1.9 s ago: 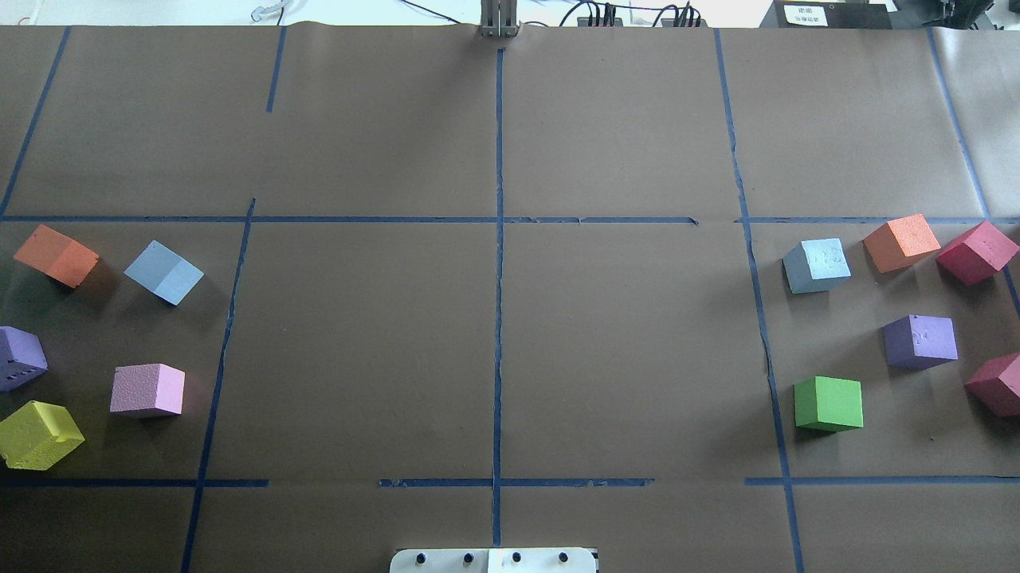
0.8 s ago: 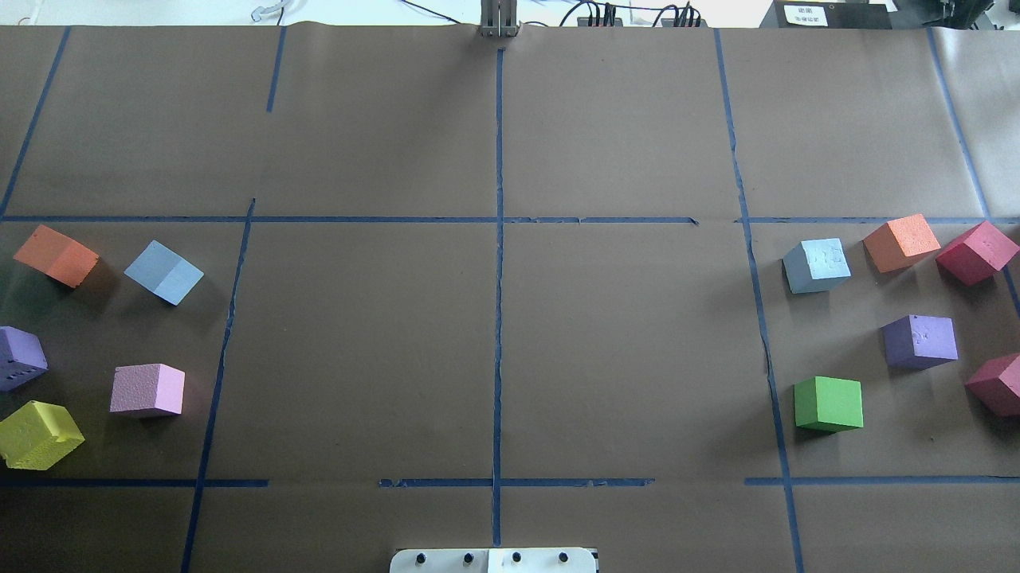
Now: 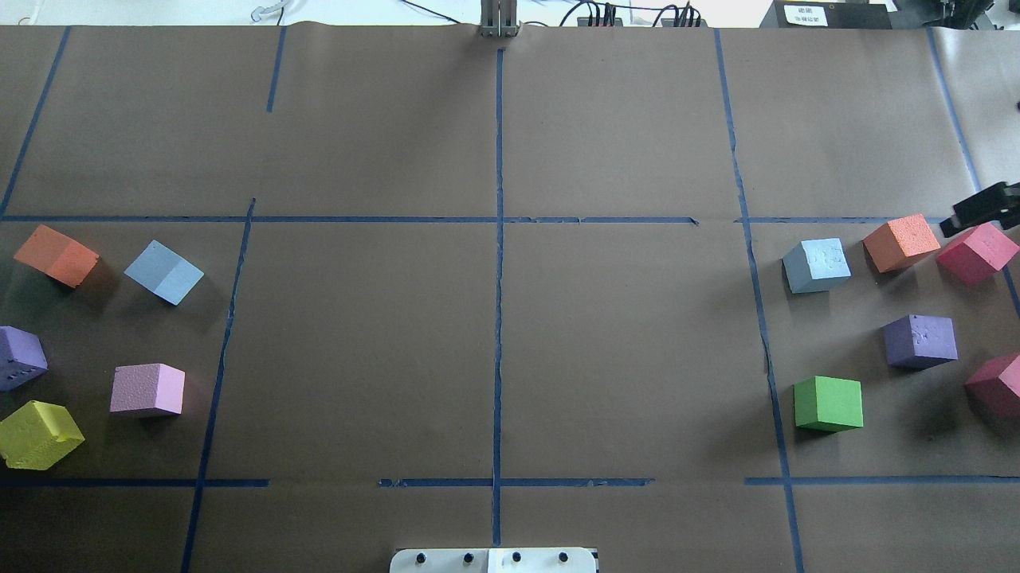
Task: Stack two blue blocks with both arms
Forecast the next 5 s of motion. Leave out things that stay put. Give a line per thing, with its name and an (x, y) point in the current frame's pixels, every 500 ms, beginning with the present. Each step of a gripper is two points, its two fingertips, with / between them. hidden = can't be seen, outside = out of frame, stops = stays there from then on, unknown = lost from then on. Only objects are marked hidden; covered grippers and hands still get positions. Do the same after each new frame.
light blue block: (816, 264) (816, 264) (816, 264) (812, 264) (758, 260) (628, 250) (544, 248) (521, 259) (497, 270) stops
robot's left gripper: outside outside outside outside outside outside outside outside outside outside (28, 233)/(73, 260)
robot's right gripper: (952, 232)/(1006, 224) (812, 242)/(866, 234) (796, 251)/(848, 244) (791, 268)/(839, 261) (741, 245)/(773, 243) (565, 241)/(600, 244) (499, 247)/(532, 250) (482, 266)/(515, 268) (484, 271)/(520, 273) (475, 253)/(535, 256) (598, 194)/(665, 204)

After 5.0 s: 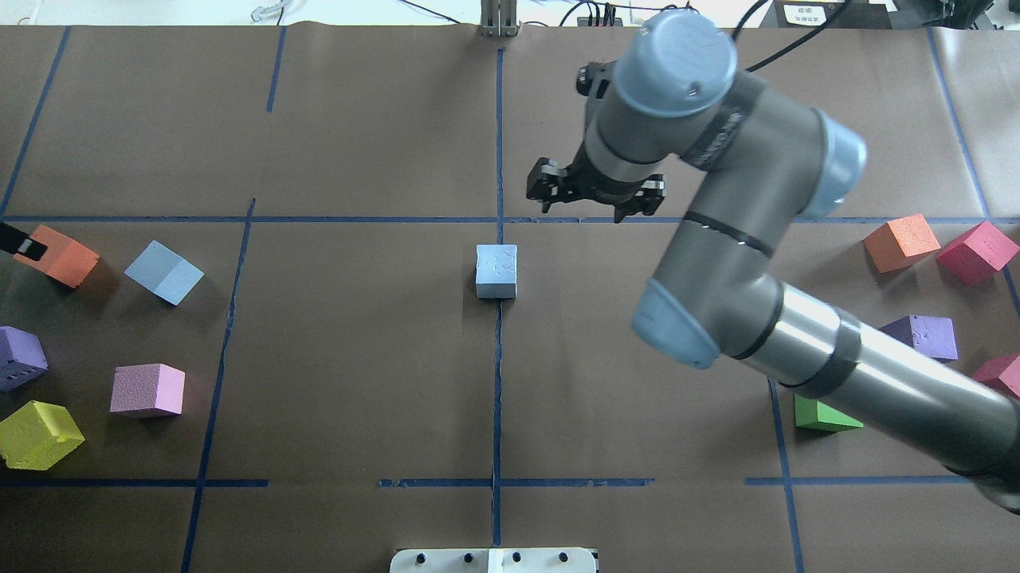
light blue block: (163, 272) (163, 272) (163, 272) (178, 268) (209, 260) (240, 252) (410, 250) (471, 250) (486, 251) (491, 252) (494, 253)
robot's left gripper: (29, 233)/(74, 260) (110, 244)/(150, 277) (133, 254)/(172, 286) (143, 251)/(182, 282) (149, 259)/(182, 284) (233, 248)/(261, 258) (399, 247)/(433, 253) (463, 248)/(497, 253) (477, 259)/(512, 262) stops
robot's right gripper: (601, 193)/(668, 204) (708, 193)/(774, 196) (715, 196)/(781, 199) (717, 197)/(783, 199) (718, 197)/(784, 200) (720, 196)/(786, 199) (737, 190)/(803, 194) stops

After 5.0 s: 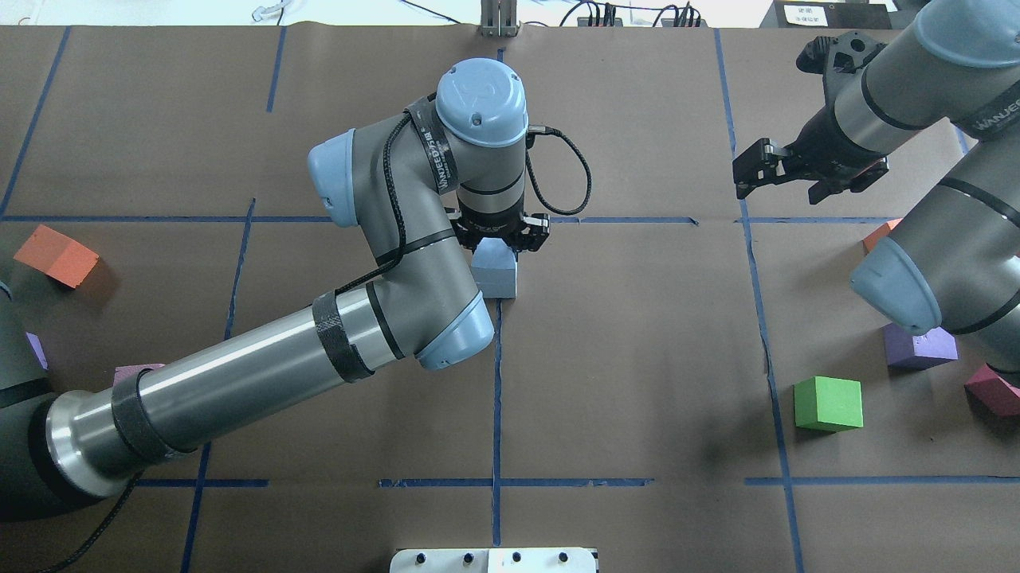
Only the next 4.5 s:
robot's left gripper: (479, 254)/(514, 257) (480, 259)/(514, 261) (477, 260)/(519, 264) (470, 249)/(532, 254) (398, 203)/(465, 210) (155, 193)/(217, 215) outside outside outside outside
robot's right gripper: (741, 193)/(807, 197) (742, 194)/(808, 198) (742, 195)/(809, 199) (744, 196)/(810, 200) (765, 192)/(832, 194) (867, 180)/(934, 175) (997, 181)/outside outside outside outside

